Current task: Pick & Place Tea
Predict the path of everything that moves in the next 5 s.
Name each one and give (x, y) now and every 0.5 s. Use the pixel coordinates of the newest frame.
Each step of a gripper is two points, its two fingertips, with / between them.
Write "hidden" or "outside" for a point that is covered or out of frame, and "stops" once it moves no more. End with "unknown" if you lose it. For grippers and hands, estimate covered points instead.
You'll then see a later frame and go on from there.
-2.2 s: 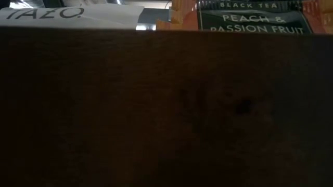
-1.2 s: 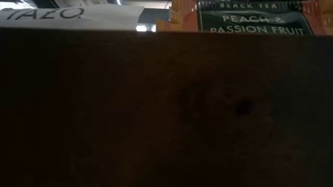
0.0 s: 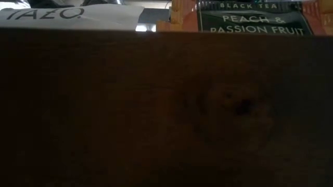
white tea packet: hidden hidden hidden hidden hidden hidden (134, 6) hidden (68, 13) (67, 36) (65, 68)
left gripper: outside outside outside outside outside outside outside outside (73, 0)/(107, 8) (72, 20)/(110, 24) (71, 46)/(117, 46)

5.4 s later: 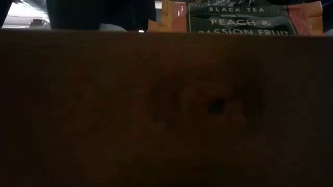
left gripper: (75, 44)/(125, 44) outside outside (0, 39)/(112, 34) (0, 38)/(114, 34) (0, 36)/(117, 35) stops

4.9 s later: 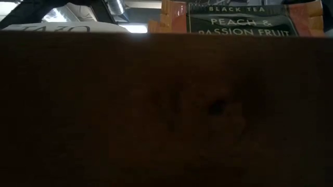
peach and passion fruit tea packet: hidden hidden hidden hidden hidden (229, 13) (228, 27) (235, 44) stops
right gripper: outside outside outside outside outside (245, 0)/(255, 3) (243, 11)/(252, 18) outside outside outside outside

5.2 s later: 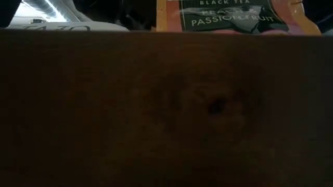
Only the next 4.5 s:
peach and passion fruit tea packet: (237, 44) (230, 65) (245, 34) stops

